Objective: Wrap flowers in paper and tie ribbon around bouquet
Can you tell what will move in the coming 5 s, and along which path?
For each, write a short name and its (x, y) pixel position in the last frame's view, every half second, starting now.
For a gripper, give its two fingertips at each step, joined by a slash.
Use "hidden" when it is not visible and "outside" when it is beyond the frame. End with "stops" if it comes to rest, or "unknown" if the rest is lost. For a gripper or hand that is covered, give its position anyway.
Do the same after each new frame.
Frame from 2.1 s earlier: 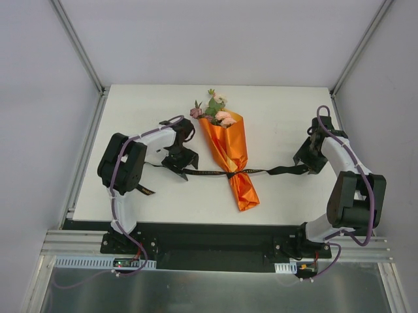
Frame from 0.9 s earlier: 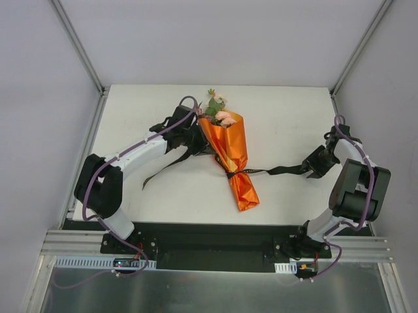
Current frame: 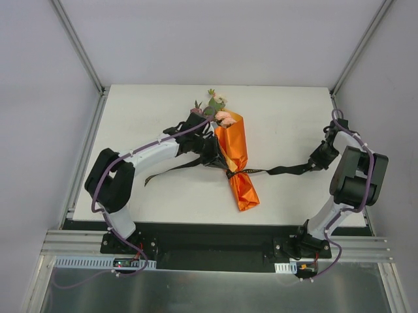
orange-wrapped flower bouquet: (227, 147) (227, 147) (227, 147) (227, 147) (227, 147) (227, 147) (227, 147) (227, 147) (227, 147) (229, 149) (234, 156)
black ribbon with gold lettering: (230, 170) (228, 172) (229, 173) (228, 173) (228, 173) (228, 173) (225, 170) (219, 166) (219, 167) (221, 171) (228, 178)
robot's left gripper: (228, 167)/(228, 166) (231, 167)/(231, 167) (233, 168)/(233, 168) (235, 171)/(235, 171) (236, 170)/(236, 170) (236, 170)/(236, 170) (234, 169)/(235, 169) (239, 183)/(239, 183) (231, 192)/(232, 192) (232, 193)/(233, 193) (243, 185)/(243, 185)
robot's right gripper: (309, 168)/(311, 169) (280, 184)/(282, 185) (291, 171)/(301, 175) (282, 177)/(290, 180) (280, 179)/(287, 180) (286, 180)/(286, 180) (277, 140)/(277, 140) (225, 138)/(225, 138) (211, 153)/(211, 153) (210, 158)/(215, 158) (232, 135)/(248, 137)

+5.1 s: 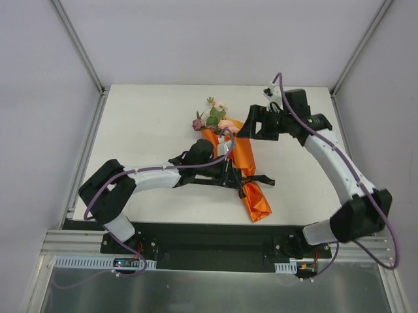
robot's left gripper: (242, 187)/(242, 187) (243, 178)/(244, 178) (238, 169)/(238, 169) (233, 162)/(233, 162) (228, 161)/(228, 161) (227, 162)/(227, 162) (226, 164)/(226, 164) (225, 165)/(225, 165) (231, 171)/(231, 170) (241, 176)/(241, 176) (250, 179)/(250, 179)
robot's right gripper: (238, 136)/(254, 138) (251, 187)/(257, 183) (218, 185)/(219, 183) (219, 172)/(220, 169) (212, 178)/(214, 173) (215, 175)/(217, 171) (215, 175)/(216, 172) (215, 172)/(215, 172) (211, 179)/(211, 179) (220, 192)/(220, 192) (226, 196)/(226, 196)

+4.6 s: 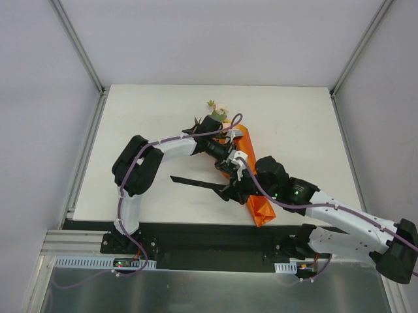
orange-wrapped flower bouquet: (236, 160) (235, 157) (233, 151) (226, 141) stops
black ribbon with gold lettering: (225, 183) (226, 183) (226, 180) (223, 174) (227, 176) (231, 176) (234, 176) stops
robot's left gripper: (242, 177)/(242, 177) (251, 180)/(251, 180) (242, 167)/(242, 167) (233, 160)/(233, 160) (233, 156)/(233, 156) (228, 154)/(229, 154) stops
robot's right gripper: (220, 193)/(220, 193) (234, 195)/(234, 195) (243, 187)/(243, 187) (236, 182)/(236, 182) (267, 182)/(267, 182) (292, 187)/(292, 187) (293, 187)/(296, 189) (251, 170)/(262, 169) (236, 178)/(243, 174) (238, 179)/(243, 176) (244, 175)/(244, 175)

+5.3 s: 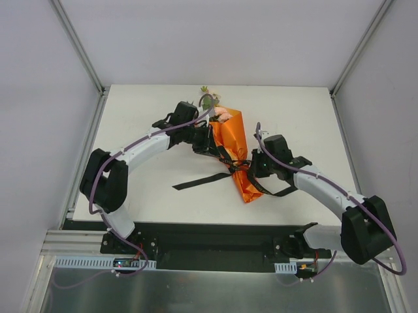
robot's left gripper: (221, 156)/(221, 156) (212, 175)/(215, 175) (222, 154)/(226, 154) (235, 157)/(240, 163) (235, 162)/(239, 167) (236, 164)/(236, 164) (238, 166)/(238, 166) (238, 169)/(238, 169) stops
robot's right gripper: (248, 172)/(248, 172) (246, 171)/(246, 171) (245, 172)/(245, 172) (246, 173)/(246, 173) (244, 172)/(244, 172) (242, 171)/(242, 171) (240, 167)/(240, 167) (239, 162)/(239, 162) (244, 166)/(246, 167) (247, 167)/(253, 171) (242, 168)/(246, 175)

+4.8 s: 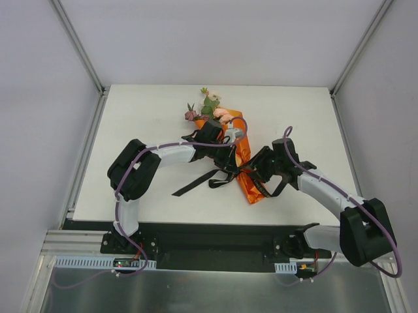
robot's left gripper: (239, 171)/(239, 171) (239, 172)/(239, 172) (239, 173)/(239, 173) (239, 175)/(240, 175) (236, 173)/(239, 175) (232, 152)/(235, 153) (236, 163)/(241, 167) (237, 162)/(240, 164) (238, 160)/(238, 160) (241, 160)/(241, 160) (247, 152)/(247, 153)
robot's right gripper: (242, 166)/(248, 174) (241, 169)/(245, 175) (239, 164)/(245, 173) (240, 163)/(244, 170) (239, 163)/(239, 163) (239, 163)/(239, 163) (240, 163)/(240, 163) (241, 161)/(241, 161) (241, 165)/(244, 169) (250, 160)/(256, 162) (251, 153)/(257, 156)

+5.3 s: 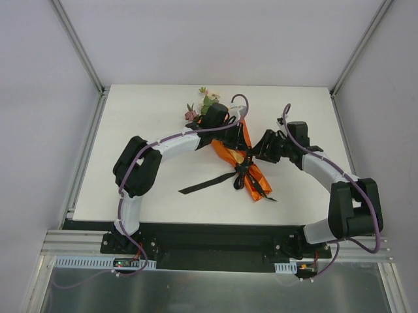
robot's left gripper: (249, 149)/(249, 149) (248, 149)/(249, 149) (248, 151)/(248, 151) (247, 151)/(247, 151) (247, 151)/(247, 151) (229, 155)/(236, 157) (236, 173)/(247, 181) (240, 176)/(246, 180) (243, 181)/(243, 181) (234, 189)/(234, 189) (226, 193)/(226, 193)
robot's right gripper: (249, 153)/(255, 156) (244, 158)/(252, 157) (242, 156)/(250, 155) (241, 154)/(255, 151) (243, 158)/(246, 157) (246, 156)/(246, 156) (245, 156)/(245, 156) (245, 156)/(245, 156) (246, 154)/(246, 154) (256, 153)/(256, 153) (257, 151)/(257, 151)

